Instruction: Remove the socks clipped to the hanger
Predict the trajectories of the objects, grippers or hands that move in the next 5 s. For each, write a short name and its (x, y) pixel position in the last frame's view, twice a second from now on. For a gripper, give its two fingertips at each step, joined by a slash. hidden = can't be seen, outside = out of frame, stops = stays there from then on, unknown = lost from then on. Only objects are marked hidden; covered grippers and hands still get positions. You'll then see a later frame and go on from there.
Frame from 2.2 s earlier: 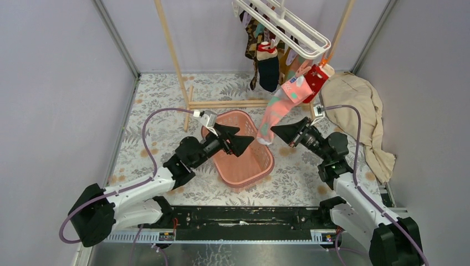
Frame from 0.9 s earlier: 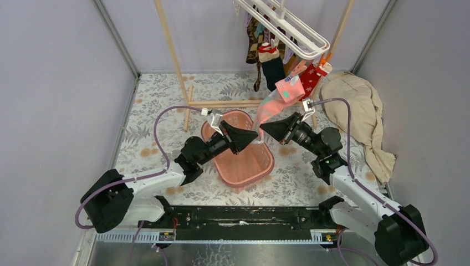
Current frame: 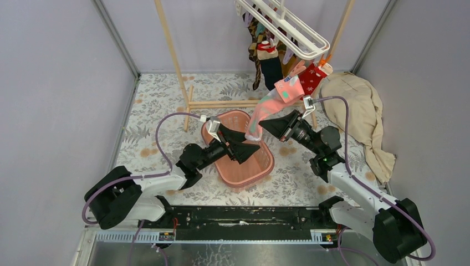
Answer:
pink patterned sock: (274, 104) (274, 104) (274, 105) (274, 105) (274, 104) (269, 99) (273, 104) (274, 104) (275, 103) (270, 113) (258, 130)
red snowflake sock: (313, 79) (312, 80) (311, 82) (311, 84) (311, 83) (311, 82) (310, 82) (310, 84) (309, 82) (314, 75) (321, 68)
robot's left gripper: (252, 135)/(260, 144) (253, 132)/(259, 140) (256, 134)/(256, 135) (253, 133)/(253, 133) (251, 130)/(252, 130) (245, 122)/(245, 122) (248, 127)/(248, 128) (249, 129)/(249, 129) (250, 128)/(251, 128) (251, 129)/(251, 129) (243, 125)/(243, 125)
robot's right gripper: (260, 122)/(260, 122) (260, 124)/(260, 124) (261, 132)/(261, 131) (276, 128)/(288, 126) (280, 103)/(293, 99) (299, 88)/(304, 84) (298, 84)/(302, 75) (299, 73)/(304, 65) (298, 67)/(301, 61) (298, 63)/(299, 62) (294, 78)/(297, 72)

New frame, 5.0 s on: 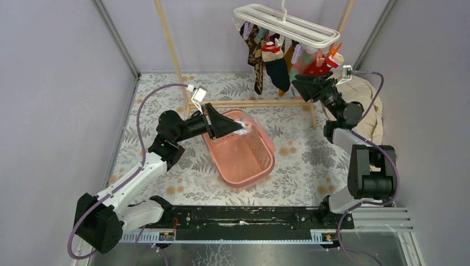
pink patterned sock: (257, 131) (249, 122) (237, 127) (238, 147) stops
navy sock with red cuff: (277, 68) (284, 71) (286, 68) (285, 69) (287, 70) (288, 71) (287, 71) (289, 68) (296, 68) (297, 70) (293, 79)
robot's left gripper: (243, 124)/(243, 124) (239, 113)/(239, 113) (227, 113)/(227, 113) (232, 132)/(237, 134) (227, 129)/(239, 133) (225, 127)/(237, 133) (227, 127)/(240, 132) (227, 127)/(241, 133) (228, 126)/(242, 131) (239, 94)/(252, 101) (262, 66)/(274, 75)
robot's right gripper: (293, 80)/(296, 75) (291, 99)/(296, 95) (291, 102)/(299, 103) (295, 102)/(304, 105) (282, 93)/(290, 94) (274, 88)/(289, 89) (276, 83)/(294, 85) (278, 76)/(291, 77) (291, 79)/(291, 79) (289, 83)/(289, 83) (284, 94)/(284, 94)

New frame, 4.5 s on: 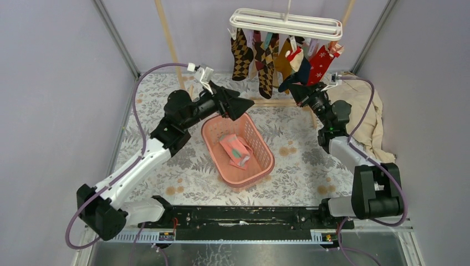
navy sock with red cuff: (297, 71) (292, 79) (291, 81) (291, 82) (292, 82) (292, 81) (290, 81) (289, 82) (289, 83) (290, 88) (277, 117)
robot's left gripper: (240, 92)/(254, 100) (262, 64)/(274, 73) (279, 39)/(291, 45) (280, 41)/(294, 41) (282, 41)/(297, 41) (281, 40)/(295, 39) (283, 31)/(293, 30) (282, 43)/(293, 42) (281, 40)/(294, 39) (286, 39)/(290, 39) (277, 45)/(291, 45)
robot's right gripper: (289, 84)/(289, 84) (284, 95)/(284, 95) (284, 99)/(284, 99) (285, 102)/(285, 102) (287, 103)/(287, 103) (287, 104)/(287, 104) (286, 103)/(286, 103) (285, 104)/(285, 104) (284, 104)/(284, 104) (284, 104)/(284, 104) (277, 110)/(277, 110)

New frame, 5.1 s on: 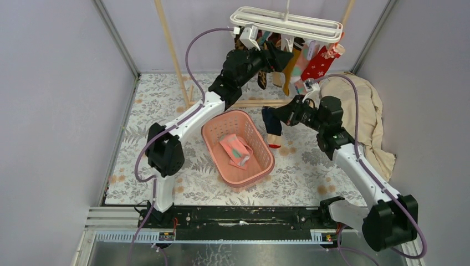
navy sock with red cuff: (272, 126) (251, 135) (240, 145) (242, 158) (243, 167) stops
robot's left gripper: (273, 50)/(289, 50) (253, 67)/(268, 73) (224, 96)/(241, 103) (222, 106)/(239, 111) (221, 108)/(239, 112) (219, 112)/(237, 116) (220, 117)/(237, 120) (219, 118)/(237, 120) (220, 119)/(237, 121) (222, 121)/(239, 123) (223, 121)/(240, 123)
robot's right gripper: (272, 111)/(272, 111) (254, 124)/(254, 124) (226, 145)/(226, 145) (233, 159)/(233, 159) (240, 151)/(247, 145) (261, 127)/(273, 123) (289, 123)/(298, 127) (311, 104)/(315, 111) (317, 80)/(319, 85) (318, 68)/(321, 70) (314, 75)/(314, 75)

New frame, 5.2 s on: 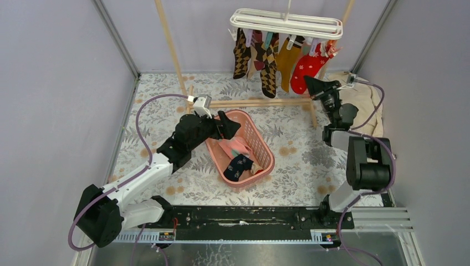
red snowflake sock: (310, 68) (287, 87) (280, 90) (278, 89) (276, 89) (275, 90) (273, 90) (268, 88) (267, 88) (273, 90) (281, 93)
white clip hanger: (286, 24) (279, 22) stops
robot's left gripper: (224, 122)/(241, 124) (240, 106)/(255, 110) (257, 99)/(271, 106) (260, 95)/(272, 102) (265, 96)/(270, 99) (261, 90)/(270, 96) (264, 91)/(266, 92) (259, 87)/(259, 87) (258, 86)/(259, 87) (262, 87)/(263, 87) (272, 92)/(273, 93)
robot's right gripper: (306, 75)/(306, 75) (279, 94)/(279, 94) (268, 101)/(268, 101) (262, 98)/(262, 98) (261, 98)/(261, 98) (260, 103)/(260, 103) (260, 103)/(260, 103) (273, 103)/(279, 101) (312, 82)/(313, 83) (315, 70)/(319, 72) (304, 79)/(313, 84)

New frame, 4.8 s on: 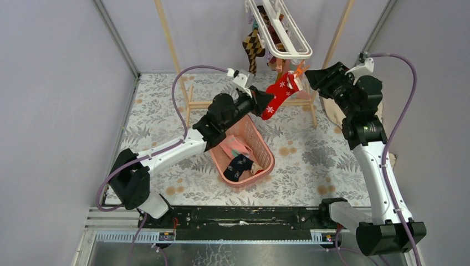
red snowflake sock: (281, 93) (283, 93) (285, 93) (287, 92) (286, 92) (286, 92) (284, 93) (276, 96) (263, 101) (251, 115) (243, 140)
robot's left gripper: (271, 92)/(272, 93) (274, 95)/(276, 95) (277, 95)/(279, 96) (276, 95)/(277, 96) (276, 96)/(277, 96) (276, 96)/(277, 96) (275, 97)/(276, 98) (271, 98)/(272, 99) (255, 90)/(257, 90) (247, 99)/(248, 99) (240, 127)/(243, 129)
robot's right gripper: (307, 71)/(314, 75) (305, 76)/(315, 81) (299, 70)/(310, 75) (297, 69)/(308, 73) (297, 62)/(307, 65) (297, 59)/(305, 63) (295, 60)/(302, 62) (295, 60)/(301, 62) (293, 59)/(301, 62) (289, 74)/(306, 79) (289, 113)/(304, 116)

